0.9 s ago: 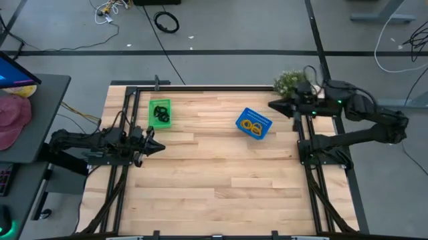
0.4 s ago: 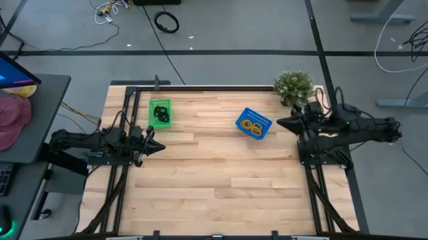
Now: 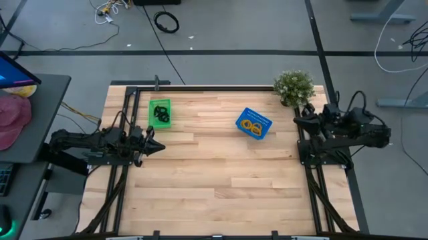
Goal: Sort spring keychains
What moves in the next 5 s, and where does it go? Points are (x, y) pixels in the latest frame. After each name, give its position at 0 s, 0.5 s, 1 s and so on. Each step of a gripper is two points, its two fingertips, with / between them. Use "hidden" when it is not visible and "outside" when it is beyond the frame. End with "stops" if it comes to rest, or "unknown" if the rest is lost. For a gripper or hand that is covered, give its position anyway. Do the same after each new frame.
robot's right gripper: (292, 121)/(292, 121) (284, 127)/(284, 127) (276, 130)/(276, 130) (268, 136)/(268, 136) (267, 139)/(267, 139) stops

